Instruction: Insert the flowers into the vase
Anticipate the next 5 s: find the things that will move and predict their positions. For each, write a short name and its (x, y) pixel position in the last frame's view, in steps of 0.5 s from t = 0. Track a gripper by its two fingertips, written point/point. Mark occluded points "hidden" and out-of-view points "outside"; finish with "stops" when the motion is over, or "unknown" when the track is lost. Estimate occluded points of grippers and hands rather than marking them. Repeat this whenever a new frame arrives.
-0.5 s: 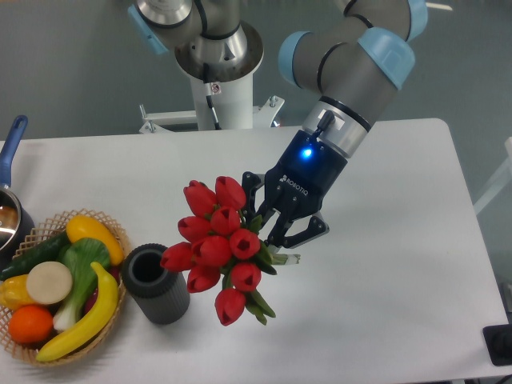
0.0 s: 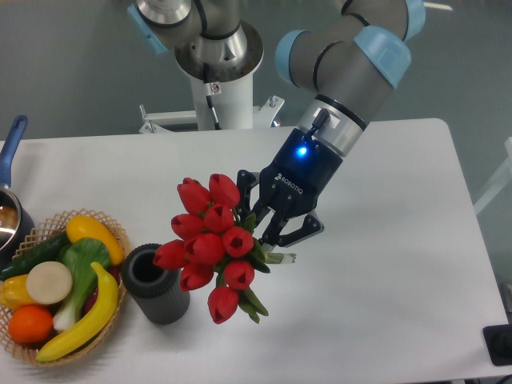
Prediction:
red tulip bouquet: (218, 246) (207, 240) (195, 233) (158, 212) (113, 191) (87, 186) (89, 195) (96, 206) (107, 221) (117, 230) (123, 234)
gripper: (247, 262)/(232, 251) (246, 263)/(230, 251) (238, 265)/(223, 253) (191, 249)/(178, 234) (140, 233)/(129, 216) (107, 229)/(98, 212) (111, 236)/(104, 219) (116, 243)/(109, 226) (123, 253)/(116, 237) (133, 262)/(126, 246) (136, 264)/(129, 248)

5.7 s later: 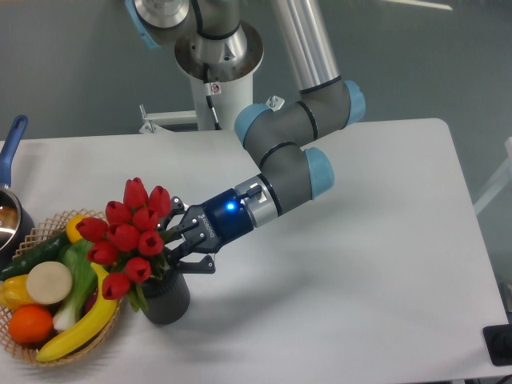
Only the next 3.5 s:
red tulip bouquet: (130, 241) (130, 245) (131, 249) (133, 257) (131, 264) stops
gripper: (145, 270)/(138, 254) (147, 273)/(139, 256) (149, 275)/(139, 256) (154, 281)/(139, 250) (164, 285)/(142, 239) (180, 287)/(156, 244) (229, 259)/(203, 225) (317, 204)/(280, 182)

